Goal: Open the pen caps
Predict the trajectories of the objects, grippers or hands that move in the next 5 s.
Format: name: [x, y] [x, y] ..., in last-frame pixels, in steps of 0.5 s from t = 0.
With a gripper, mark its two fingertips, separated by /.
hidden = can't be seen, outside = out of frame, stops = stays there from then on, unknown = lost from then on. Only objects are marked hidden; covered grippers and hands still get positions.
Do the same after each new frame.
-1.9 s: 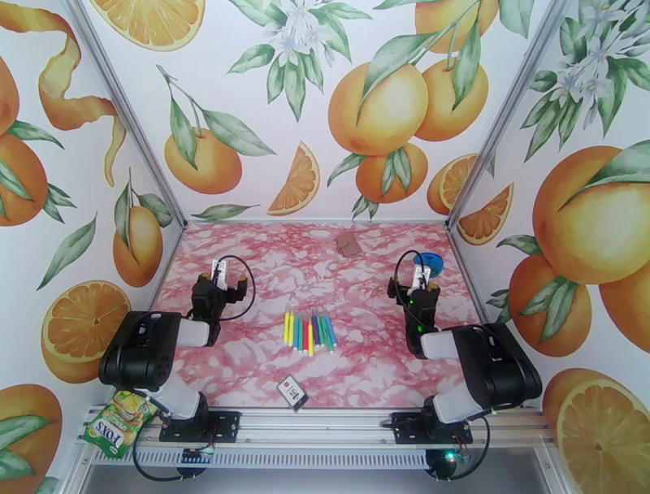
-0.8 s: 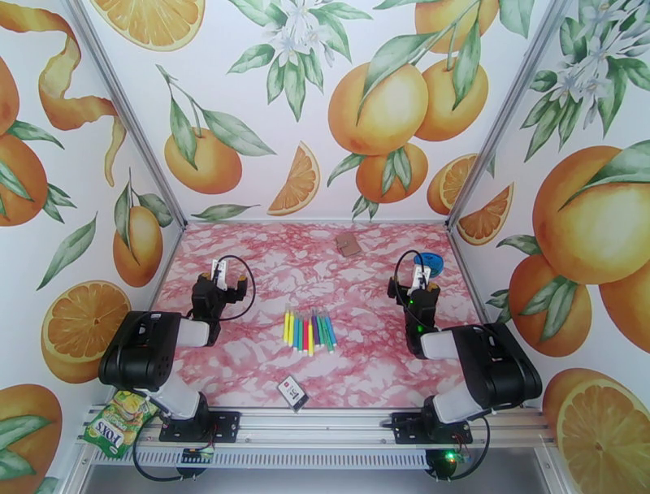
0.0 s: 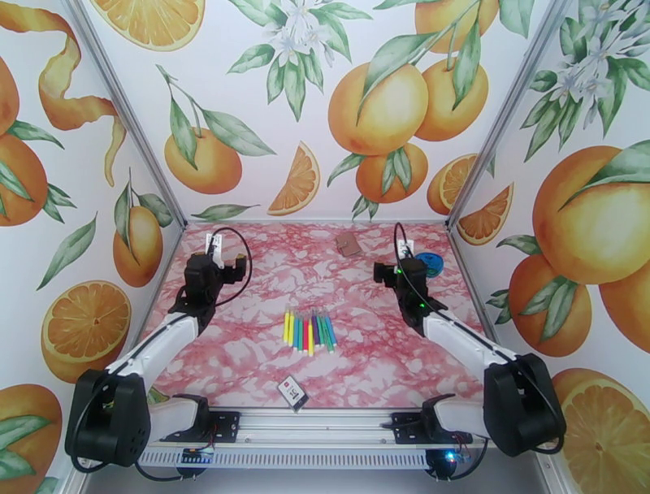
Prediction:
blue pen: [331, 330] [331, 330] [331, 330] [331, 330] [331, 330] [332, 330] [335, 328] [338, 327] [336, 315] [330, 301] [327, 296]
clear pen cap: [327, 315] [327, 315] [327, 315] [327, 315] [327, 315] hidden hidden hidden [330, 296] [325, 284] [322, 277]
left gripper: [201, 253]/[242, 255] [230, 262]/[266, 268] [236, 267]/[270, 274] [242, 271]/[274, 279] [241, 272]/[274, 281] [241, 272]/[273, 281] [242, 272]/[274, 280] [244, 272]/[276, 280] [255, 271]/[286, 280] [279, 268]/[303, 276] [294, 266]/[315, 274]
right gripper: [380, 265]/[418, 265] [348, 289]/[384, 283] [338, 305]/[365, 300] [327, 321]/[347, 317] [325, 328]/[340, 325] [327, 331]/[339, 328] [331, 330]/[340, 328] [335, 329]/[342, 328] [333, 318]/[340, 317] [328, 306]/[335, 304] [325, 301]/[333, 299]

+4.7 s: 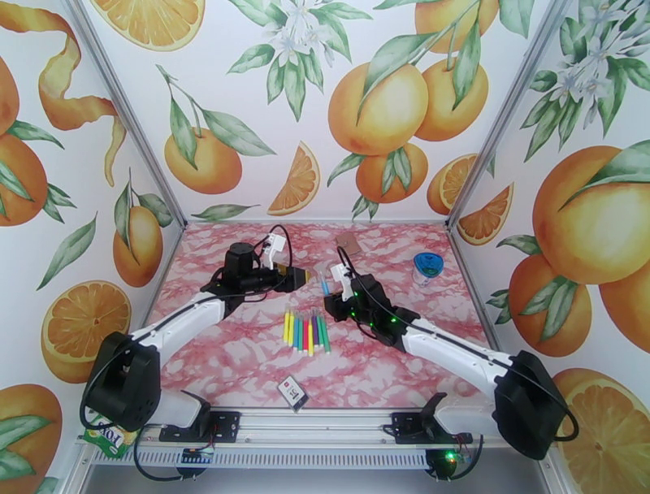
blue pen: [328, 296] [327, 296] [326, 296] [325, 296] [326, 295] [326, 294] [327, 294] [332, 302] [350, 296] [375, 283] hidden
clear pen cap: [322, 277] [321, 277] [321, 277] [320, 277] [321, 276] [321, 275] [322, 274] [308, 254] hidden hidden hidden
left gripper: [288, 266]/[311, 274] [297, 266]/[318, 274] [306, 266]/[324, 274] [315, 265]/[331, 273] [319, 267]/[330, 273] [323, 268]/[330, 273] [327, 269]/[329, 272] [311, 251]/[313, 254] [282, 253]/[284, 256] [246, 267]/[249, 269] [229, 278]/[233, 279]
right gripper: [326, 301]/[333, 299] [325, 301]/[332, 298] [324, 300]/[331, 298] [323, 300]/[330, 298] [323, 300]/[330, 297] [324, 299]/[331, 297] [324, 299]/[331, 297] [330, 308]/[337, 306] [347, 302]/[354, 300] [372, 288]/[379, 287] [387, 287]/[393, 286]

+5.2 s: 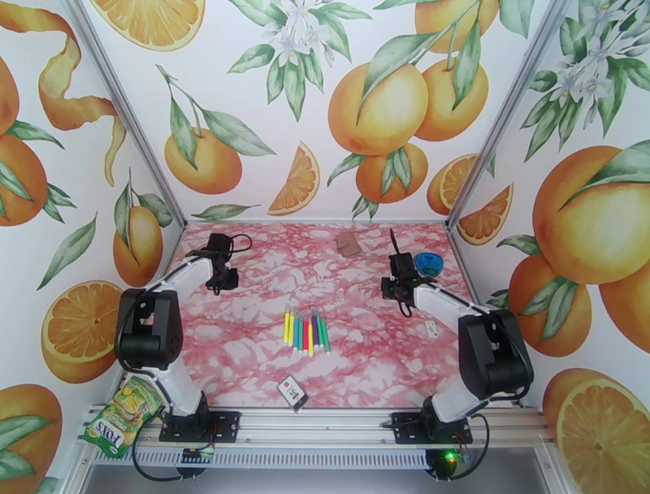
left gripper: [224, 284]/[229, 285] [217, 291]/[221, 291] [216, 293]/[220, 293] [214, 295]/[221, 295] [213, 291]/[225, 291] [226, 279]/[239, 281] [249, 276]/[260, 280] [259, 276]/[268, 281] stops
right gripper: [391, 288]/[397, 288] [395, 292]/[401, 292] [396, 294]/[402, 294] [396, 296]/[405, 296] [395, 294]/[408, 294] [386, 290]/[400, 289] [354, 301]/[367, 298] [329, 318]/[341, 315] [321, 329]/[332, 326] [322, 332]/[333, 329] [328, 331]/[337, 329]

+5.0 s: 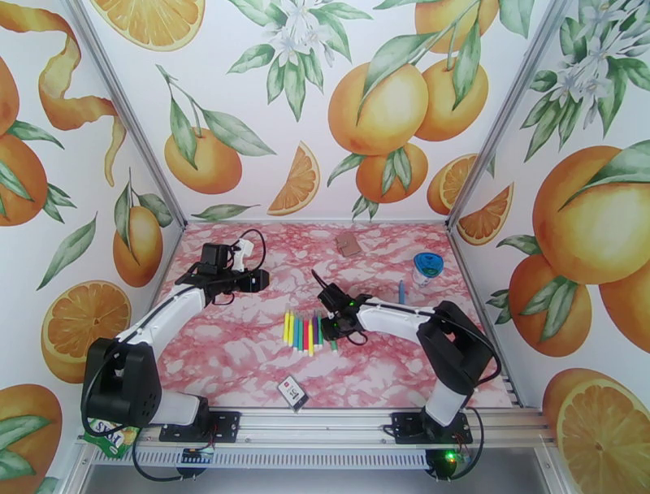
green pen: [333, 334] [332, 327] [332, 320] [331, 313] [325, 309] [319, 304] [316, 301] stops
clear pen cap: hidden hidden hidden [326, 296] [320, 291] [314, 286] [310, 283] stops
left gripper: [258, 276]/[267, 282] [267, 274]/[276, 279] [276, 272]/[284, 277] [284, 269]/[292, 274] [295, 271]/[303, 276] [306, 272]/[313, 278] [313, 274]/[318, 280] stops
right gripper: [328, 331]/[337, 329] [328, 324]/[336, 322] [327, 317]/[335, 315] [327, 310]/[334, 308] [321, 306]/[328, 304] [315, 301]/[322, 299] stops

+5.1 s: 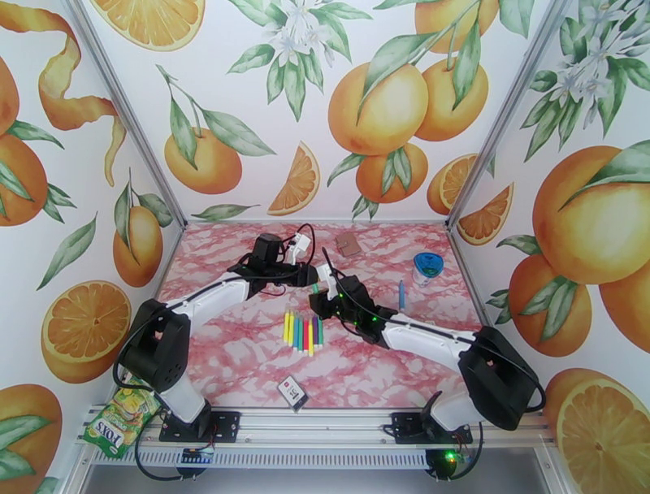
green pen: [318, 299] [319, 298] [319, 297] [323, 309] [326, 310] [349, 296] [370, 288] [383, 285] hidden hidden hidden
clear pen cap: [314, 280] [314, 279] [313, 276] [295, 253] [284, 250] hidden hidden hidden hidden hidden hidden
left gripper: [317, 274]/[319, 277] [317, 273]/[319, 276] [316, 271]/[318, 274] [296, 249]/[298, 252] [284, 247]/[286, 250] [261, 265]/[264, 267] [245, 276]/[248, 279] [237, 283]/[241, 284] [232, 290]/[236, 291] [229, 294]/[233, 295] [227, 297]/[231, 297]
right gripper: [314, 297]/[321, 295] [315, 296]/[322, 294] [315, 295]/[322, 293] [318, 309]/[326, 307] [323, 311]/[330, 309] [345, 297]/[352, 296] [366, 290]/[373, 289] [380, 286]/[387, 286] [387, 287]/[393, 287] [388, 291]/[394, 291] [389, 293]/[395, 293]

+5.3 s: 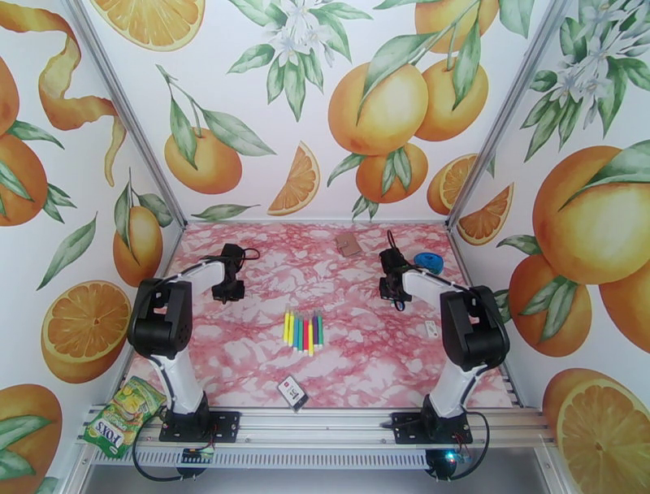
green pen: [320, 329] [320, 329] [320, 329] [320, 329] [320, 329] [320, 329] [320, 329] [326, 328] [332, 323] [329, 315] [326, 307]
left gripper: [226, 299]/[231, 299] [224, 299]/[234, 299] [225, 295]/[236, 295] [234, 288]/[245, 290] [247, 282]/[257, 286] [253, 279]/[263, 284] [255, 279]/[264, 284] [255, 279]/[264, 284] [260, 278]/[269, 283] [274, 275]/[282, 281] [287, 273]/[295, 279]
right gripper: [389, 294]/[395, 294] [388, 295]/[398, 295] [385, 289]/[397, 289] [363, 294]/[376, 292] [335, 311]/[347, 308] [321, 325]/[333, 322] [316, 330]/[327, 328] [322, 329]/[331, 328] [328, 324]/[335, 323] [325, 316]/[332, 315] [323, 309]/[330, 307]

